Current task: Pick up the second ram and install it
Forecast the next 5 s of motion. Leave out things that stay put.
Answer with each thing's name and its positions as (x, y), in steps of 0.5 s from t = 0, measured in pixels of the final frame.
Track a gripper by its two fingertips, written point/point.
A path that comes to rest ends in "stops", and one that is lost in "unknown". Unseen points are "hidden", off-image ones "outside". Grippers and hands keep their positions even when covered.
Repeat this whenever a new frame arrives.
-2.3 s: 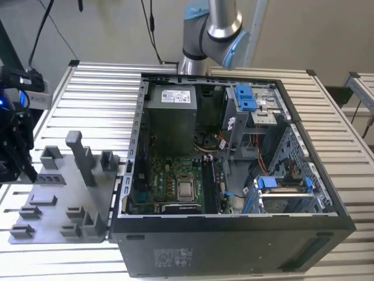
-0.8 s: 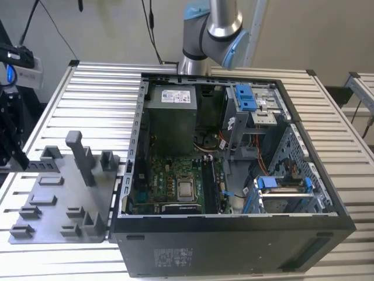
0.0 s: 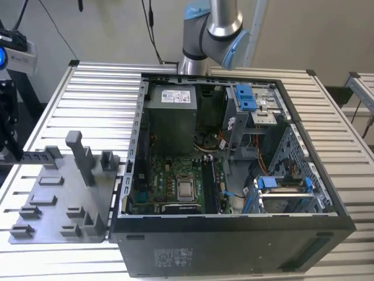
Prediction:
RAM stick: (15, 157) (12, 152) (9, 147) (6, 142) (3, 136) (3, 136) (4, 136) (7, 136) (11, 136) (16, 136) (21, 136)
black gripper: (16, 159)/(18, 156) (13, 153)/(15, 150) (10, 148)/(12, 145) (7, 142)/(9, 139) (4, 137)/(6, 134) (4, 137)/(6, 134) (5, 137)/(8, 134) (8, 137)/(11, 134) (12, 137)/(14, 134) (17, 137)/(19, 134) (22, 137)/(24, 134)

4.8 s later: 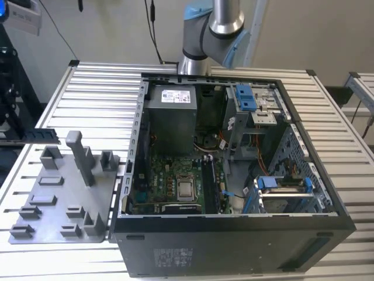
RAM stick: (19, 136) (24, 136) (30, 136) (36, 136) (41, 136) (47, 136) (54, 136) (61, 136) (68, 136) (75, 135) (82, 135)
black gripper: (20, 137)/(22, 134) (25, 137)/(27, 134) (30, 137)/(33, 134) (36, 137)/(39, 134) (42, 136)/(44, 133) (48, 136)/(50, 133) (55, 136)/(57, 133) (62, 136)/(64, 133) (68, 136)/(71, 133) (75, 136)/(78, 133) (83, 136)/(85, 133)

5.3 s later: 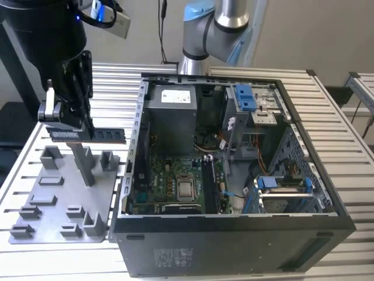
RAM stick: (87, 135) (95, 135) (102, 135) (110, 135) (119, 135) (129, 135) (139, 135) (150, 135) (160, 135) (171, 135) (181, 135)
black gripper: (88, 136)/(90, 133) (96, 136)/(98, 133) (103, 136)/(105, 133) (110, 136)/(113, 133) (119, 136)/(121, 133) (129, 136)/(130, 133) (139, 136)/(140, 133) (150, 136)/(151, 133) (161, 136)/(161, 133) (171, 136)/(172, 133) (182, 136)/(182, 133)

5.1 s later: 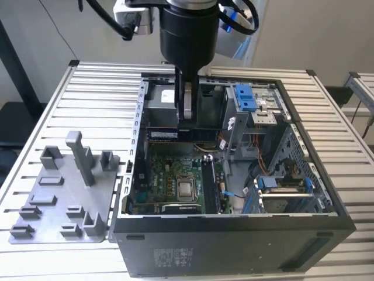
RAM stick: (183, 135) (194, 135) (204, 135) (214, 135) (223, 135) (233, 135) (238, 135) (240, 135) (240, 135) (239, 133) (238, 131)
black gripper: (184, 136)/(184, 133) (194, 136)/(194, 133) (205, 136)/(204, 133) (215, 136)/(214, 133) (224, 136)/(224, 133) (234, 136)/(233, 133) (239, 136)/(238, 133) (241, 136)/(240, 133) (241, 136)/(240, 133) (240, 134)/(239, 131) (239, 132)/(238, 129)

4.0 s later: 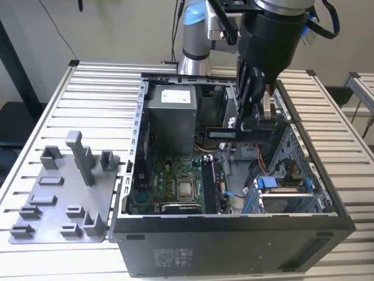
RAM stick: (240, 135) (239, 133) (238, 131) (237, 129) (235, 125) (234, 121) (232, 117) (231, 112) (229, 108) (227, 103) (226, 99)
black gripper: (241, 136)/(240, 133) (240, 134)/(239, 131) (239, 132)/(238, 129) (238, 130)/(237, 127) (236, 126)/(235, 123) (234, 122)/(233, 119) (233, 117)/(232, 114) (231, 113)/(230, 110) (230, 108)/(229, 106) (228, 104)/(227, 101) (227, 100)/(226, 97)

